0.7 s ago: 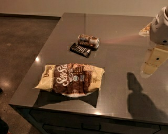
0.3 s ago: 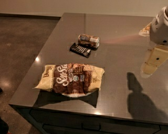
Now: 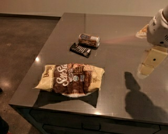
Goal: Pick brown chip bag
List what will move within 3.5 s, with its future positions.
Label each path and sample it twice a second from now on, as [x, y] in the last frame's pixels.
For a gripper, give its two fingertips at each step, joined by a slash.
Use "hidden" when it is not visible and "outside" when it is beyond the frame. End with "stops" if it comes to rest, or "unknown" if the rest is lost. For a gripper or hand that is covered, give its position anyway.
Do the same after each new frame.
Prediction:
brown chip bag: [71, 80] [71, 80] [71, 80] [71, 80] [66, 81] [57, 84] [54, 86] [54, 86]
robot gripper: [136, 35]/[141, 77] [124, 44]/[130, 82] [110, 53]/[119, 90] [98, 63]/[109, 100] [90, 67]/[99, 102] [83, 73]/[88, 97] [82, 80]/[83, 82] [84, 71]/[85, 73]

